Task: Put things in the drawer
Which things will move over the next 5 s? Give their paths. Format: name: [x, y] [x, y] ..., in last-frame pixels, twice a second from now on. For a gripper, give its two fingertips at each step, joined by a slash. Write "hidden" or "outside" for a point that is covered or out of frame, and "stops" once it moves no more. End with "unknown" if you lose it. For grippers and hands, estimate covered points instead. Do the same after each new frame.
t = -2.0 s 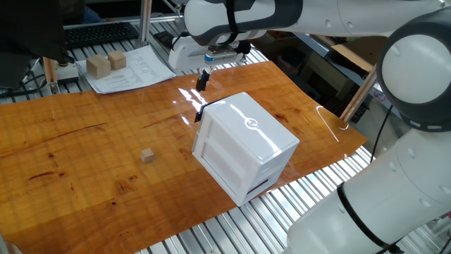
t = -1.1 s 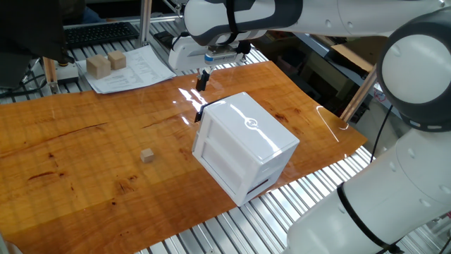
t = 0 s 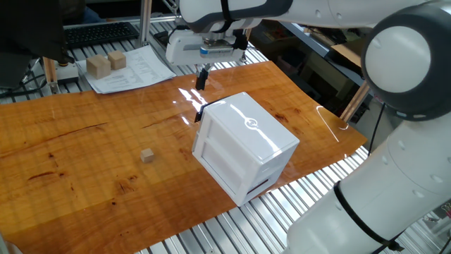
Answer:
gripper: [200, 89]/[200, 89] [198, 85]/[198, 85] [201, 81]/[201, 81] [205, 81]/[205, 81] [205, 81]/[205, 81] [205, 81]/[205, 81] [205, 81]/[205, 81] [205, 82]/[205, 82] [207, 81]/[207, 81] [216, 79]/[216, 79] [217, 81]/[217, 81]

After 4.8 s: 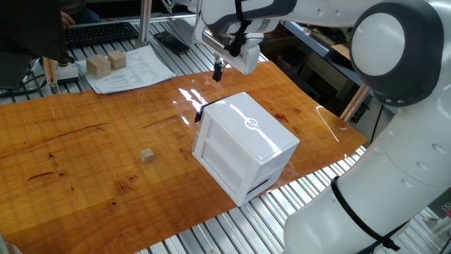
gripper: [216, 80]/[216, 80] [217, 81]/[217, 81] [217, 81]/[217, 81] [217, 81]/[217, 81] [225, 87]/[210, 75] [222, 87]/[202, 73] [219, 90]/[199, 76] [218, 92]/[198, 78] [215, 95]/[196, 81] [214, 97]/[195, 83] [213, 99]/[194, 85]

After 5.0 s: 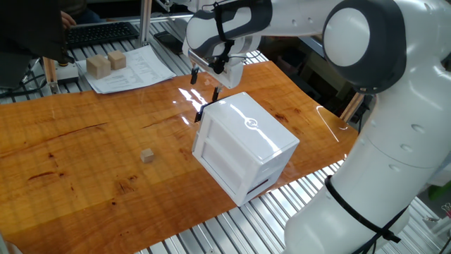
white plastic drawer with black handle: [245, 133] [245, 133] [245, 133] [243, 131] [242, 130] [239, 128] [237, 126] [235, 124] [232, 121] stops
gripper: [213, 99]/[194, 85] [214, 102]/[196, 88] [215, 102]/[196, 88] [213, 104]/[195, 89] [212, 102]/[194, 86] [210, 100]/[192, 84] [209, 98]/[191, 83] [207, 96]/[190, 81] [205, 93]/[188, 78] [204, 90]/[187, 76] [204, 88]/[187, 74]

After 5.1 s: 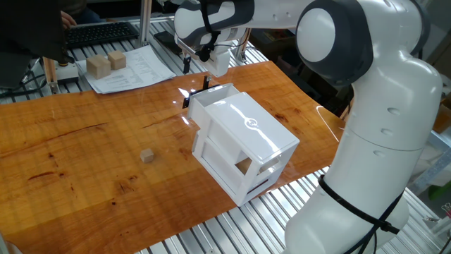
gripper: [204, 88]/[187, 74] [204, 88]/[187, 74] [204, 84]/[186, 70] [202, 82]/[183, 69] [200, 80]/[176, 69] [200, 81]/[174, 72] [200, 85]/[172, 79] [201, 91]/[172, 87] [204, 95]/[174, 94] [205, 97]/[175, 96] [205, 97]/[176, 97]

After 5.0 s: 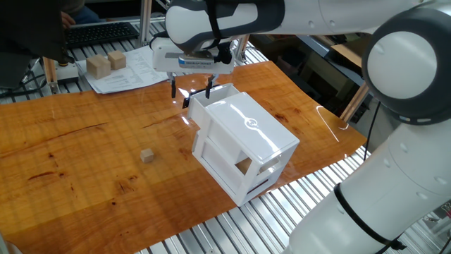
gripper: [205, 97]/[176, 97] [205, 96]/[176, 98] [205, 96]/[176, 98] [195, 101]/[166, 103] [185, 108]/[155, 110] [181, 113]/[150, 115] [170, 118]/[139, 120] [167, 120]/[137, 122] [166, 123]/[136, 125] stops

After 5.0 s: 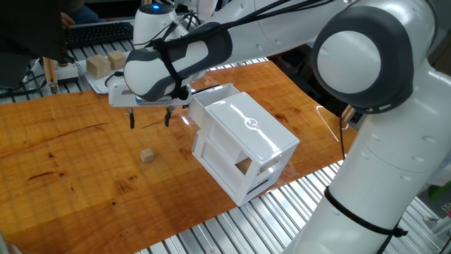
gripper: [164, 125]/[135, 127] [165, 125]/[135, 127] [165, 126]/[135, 128] [161, 128]/[131, 130] [154, 135]/[125, 137] [155, 138]/[126, 142] [155, 143]/[127, 148] [156, 146]/[129, 151] [158, 148]/[131, 154] [158, 152]/[131, 158] [157, 152]/[130, 158]

